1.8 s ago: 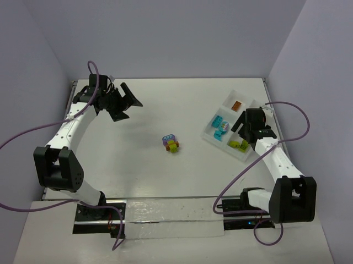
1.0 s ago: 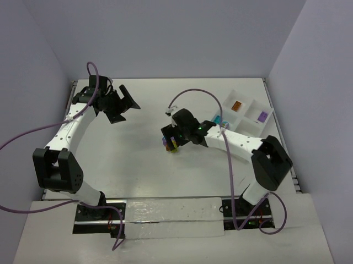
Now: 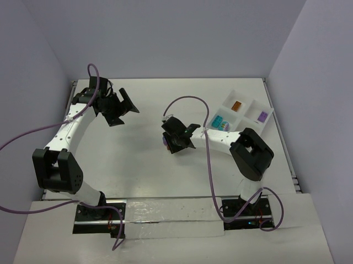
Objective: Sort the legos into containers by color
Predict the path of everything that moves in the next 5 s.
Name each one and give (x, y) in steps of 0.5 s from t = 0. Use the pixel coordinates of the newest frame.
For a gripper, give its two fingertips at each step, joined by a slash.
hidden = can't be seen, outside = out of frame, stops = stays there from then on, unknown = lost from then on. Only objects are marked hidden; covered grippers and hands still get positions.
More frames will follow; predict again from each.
rounded purple patterned lego: (168, 140) (165, 131) (161, 127) (161, 125) (159, 121) (150, 119) (144, 128) (144, 135) stops
lime green lego: hidden (167, 134) (164, 132) (165, 131) (163, 127) (155, 124) (146, 133) (142, 140) stops
brown lego plate: (173, 146) (169, 139) (167, 136) (167, 135) (170, 135) (178, 140) (182, 140) (179, 133) (173, 134) (169, 136) (167, 136)
robot's left gripper: (124, 122)/(138, 111) (140, 129)/(150, 118) (154, 130)/(160, 121) (158, 131)/(162, 125) (154, 123)/(156, 119) (149, 121)/(152, 117) (137, 134)/(150, 125) (142, 120)/(153, 117) (156, 125)/(165, 126) (161, 129)/(167, 130) (162, 133)/(167, 134)
robot's right gripper: (172, 150)/(178, 147) (172, 146)/(177, 143) (166, 140)/(172, 137) (166, 139)/(172, 135) (169, 141)/(175, 138) (183, 140)/(189, 138) (184, 144)/(190, 142) (180, 137)/(186, 135) (171, 138)/(176, 138) (170, 140)/(174, 140) (170, 140)/(174, 140)

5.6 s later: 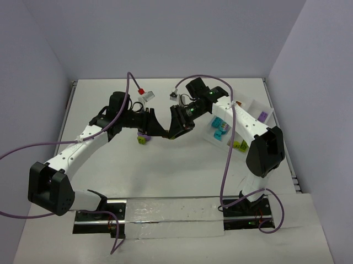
brown lego plate: (166, 134) (163, 130) (156, 125) (151, 124) (152, 123) (155, 121) (157, 121) hidden hidden hidden (179, 111)
small lime green lego: (172, 136) (174, 135) (177, 137) hidden (242, 130) hidden (240, 133) (240, 133) (240, 133) (240, 133) hidden
robot's left gripper: (164, 133)/(168, 134) (166, 132)/(166, 132) (153, 124)/(153, 124) (151, 124)/(151, 124) (152, 122)/(152, 122) (153, 121)/(153, 121) (156, 120)/(156, 120) (157, 122)/(157, 122) (157, 123)/(157, 123) (151, 123)/(160, 120) (138, 117)/(149, 113)
robot's right gripper: (169, 137)/(173, 137) (170, 137)/(175, 137) (188, 130)/(194, 130) (242, 127)/(248, 130) (241, 122)/(252, 129) (222, 117)/(234, 120) (172, 136)/(180, 123) (161, 135)/(166, 119) (156, 128)/(158, 120) (156, 126)/(158, 119) (171, 118)/(175, 113)

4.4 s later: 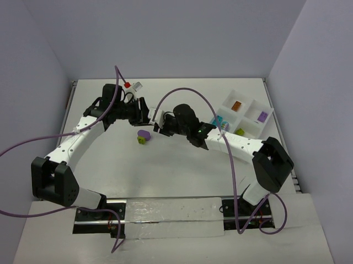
rounded purple patterned lego: (144, 135) (144, 135) (144, 135) (144, 135) (144, 135) (144, 135) (144, 135) (144, 135) (144, 134) (146, 127) (150, 116)
lime green lego: (142, 140) (142, 140) (142, 140) (142, 140) (142, 140) (142, 140) (142, 140) (142, 140) (142, 139) (144, 132) (148, 122)
brown lego plate: hidden (179, 111) hidden hidden (234, 102) hidden hidden (236, 101) (236, 101) hidden hidden
robot's left gripper: (154, 123)/(158, 122) (145, 119)/(155, 116) (132, 118)/(143, 112) (131, 112)/(142, 106) (133, 116)/(144, 110) (130, 116)/(142, 110) (129, 137)/(141, 135) (132, 141)/(145, 141) (138, 139)/(146, 139) (141, 135)/(146, 135) (145, 121)/(150, 120)
robot's right gripper: (156, 127)/(158, 120) (163, 125)/(166, 119) (214, 96)/(221, 95) (231, 93)/(237, 94) (231, 94)/(243, 98) (228, 89)/(241, 94) (185, 98)/(200, 97) (191, 102)/(208, 100) (193, 102)/(211, 100) (179, 97)/(193, 96) (162, 111)/(173, 114)

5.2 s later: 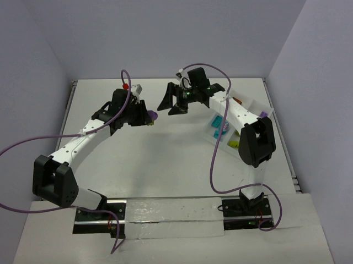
rounded purple patterned lego: (152, 116) (153, 115) hidden hidden hidden (258, 117) hidden (258, 117) stops
lime green lego: (150, 122) (151, 121) (152, 119) (154, 117) (155, 115) (155, 116) (157, 117) (163, 118) (168, 118) (168, 118) (176, 117)
robot's left gripper: (147, 121)/(152, 121) (148, 120)/(153, 120) (150, 120)/(155, 120) (149, 117)/(154, 116) (151, 113)/(156, 113) (151, 115)/(156, 115) (153, 115)/(158, 115) (161, 116)/(165, 115) (165, 116)/(169, 116) stops
robot's right gripper: (158, 110)/(168, 114) (149, 114)/(156, 117) (156, 113)/(160, 115) (221, 89)/(226, 92) (261, 106)/(266, 110) (256, 108)/(266, 116) (240, 91)/(251, 96) (186, 113)/(195, 107) (175, 129)/(182, 115) (166, 125)/(171, 114) (166, 121)/(168, 116)

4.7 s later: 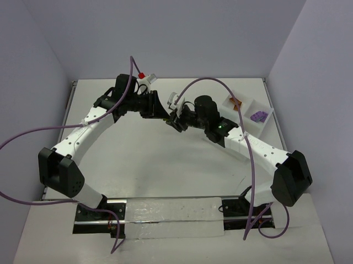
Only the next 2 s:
lime green lego: (168, 118) (181, 117) (194, 116) (238, 131) (238, 138)
robot's left gripper: (165, 117)/(169, 116) (161, 116)/(171, 115) (148, 104)/(162, 103) (142, 104)/(157, 101) (143, 104)/(157, 102)
robot's right gripper: (166, 122)/(169, 114) (166, 121)/(168, 116) (189, 121)/(192, 118) (240, 123)/(244, 124) (239, 127)/(253, 135)

